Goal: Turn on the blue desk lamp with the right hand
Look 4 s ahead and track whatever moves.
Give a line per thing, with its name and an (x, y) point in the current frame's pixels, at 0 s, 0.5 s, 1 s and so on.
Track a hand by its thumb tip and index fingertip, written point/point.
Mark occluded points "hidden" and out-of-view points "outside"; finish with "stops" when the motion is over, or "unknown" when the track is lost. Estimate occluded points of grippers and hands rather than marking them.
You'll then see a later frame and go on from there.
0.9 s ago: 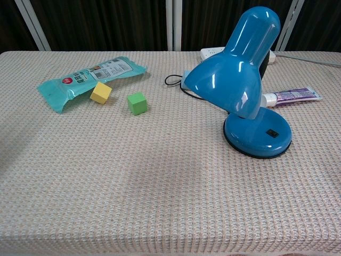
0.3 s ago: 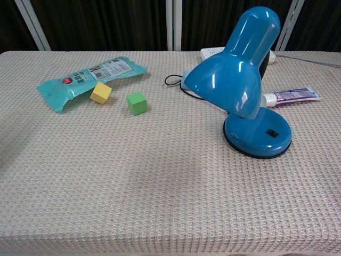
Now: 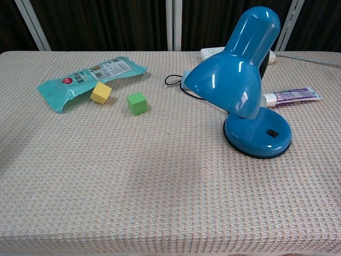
right robot hand: outside outside outside (340, 156)/(303, 121) (311, 157)/(276, 126) (309, 165)/(270, 133) (315, 162)/(279, 126) (329, 130)/(297, 89) outside

